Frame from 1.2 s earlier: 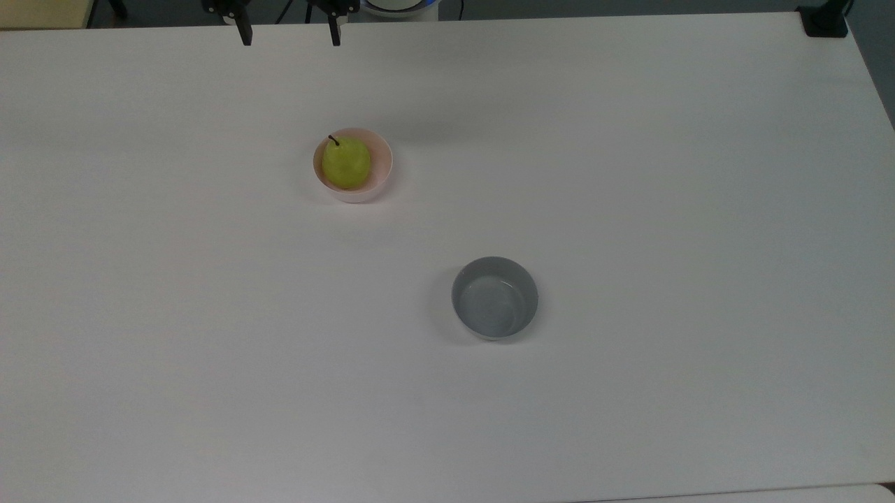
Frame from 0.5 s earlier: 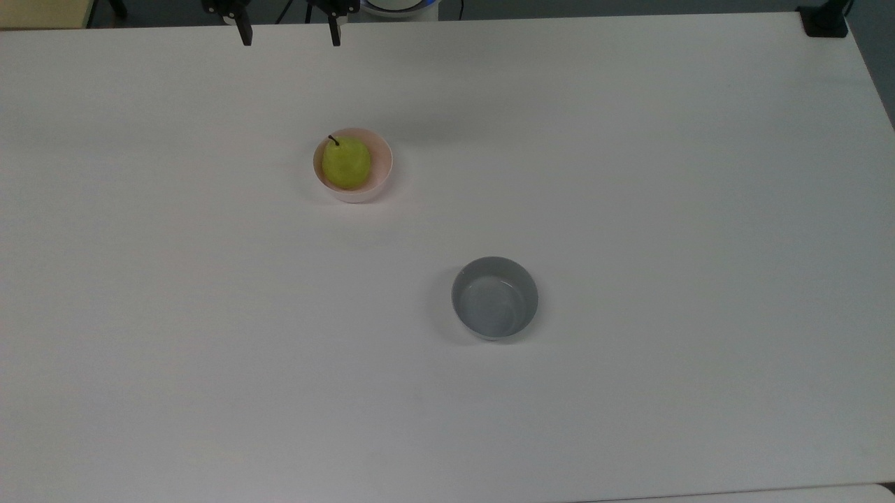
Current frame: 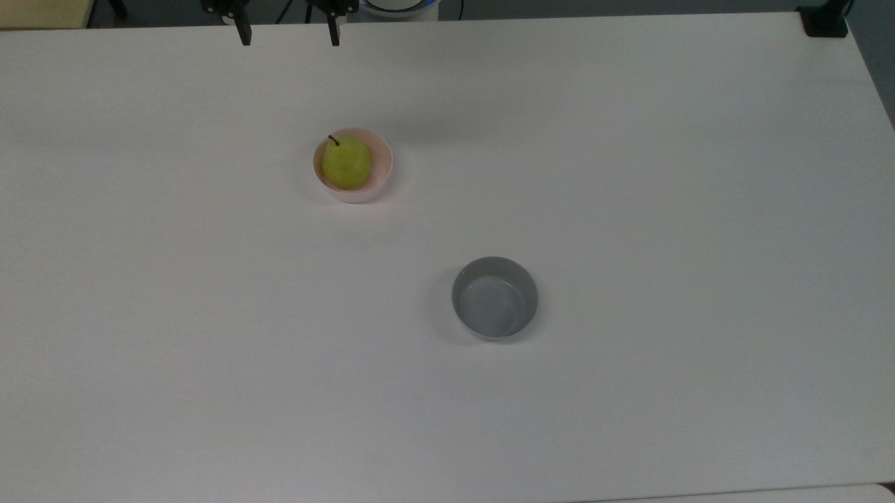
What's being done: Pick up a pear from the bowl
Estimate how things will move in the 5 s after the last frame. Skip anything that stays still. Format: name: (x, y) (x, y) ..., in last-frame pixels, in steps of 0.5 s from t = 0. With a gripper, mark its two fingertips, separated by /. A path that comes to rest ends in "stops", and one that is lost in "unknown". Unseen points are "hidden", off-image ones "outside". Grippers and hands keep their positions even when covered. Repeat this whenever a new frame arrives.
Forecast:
green pear: (347, 163) (347, 163) (347, 163) (347, 163) (347, 163) (347, 163) (349, 163) (353, 162) (350, 159) (338, 138) (306, 106)
gripper: (252, 43)/(332, 44) (251, 46)/(332, 40) (253, 48)/(330, 32) (275, 79)/(345, 61) (298, 128)/(362, 114) (312, 142)/(372, 128) (323, 163)/(380, 149) (333, 168)/(371, 158) (331, 167)/(369, 158) (318, 144)/(360, 137) (290, 105)/(338, 98)

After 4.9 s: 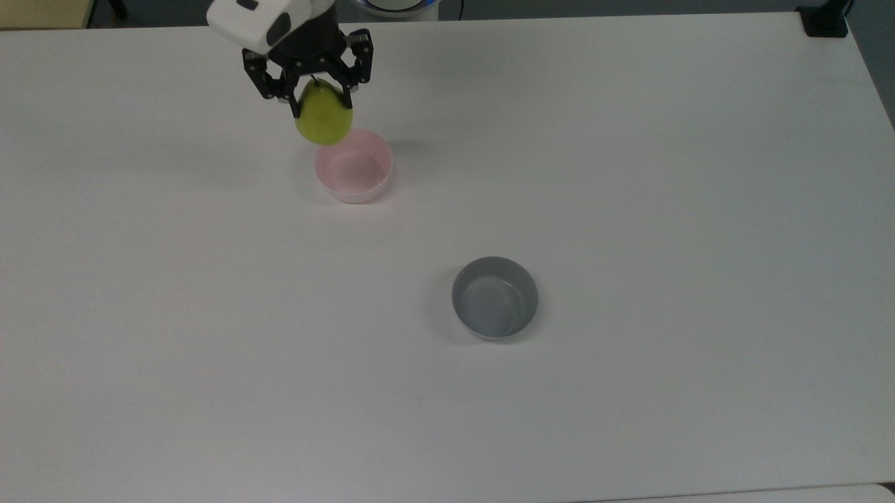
green pear: (323, 113) (262, 87) (177, 109) (144, 146) (145, 180) (152, 183) stops
gripper: (299, 116)/(345, 108) (238, 89)/(289, 84) (145, 106)/(196, 103) (114, 153)/(158, 142) (120, 186)/(161, 176) (128, 187)/(169, 178) (112, 183)/(174, 173) (98, 144)/(165, 141) (139, 69)/(209, 78) (239, 17)/(314, 24) (261, 35)/(341, 33)

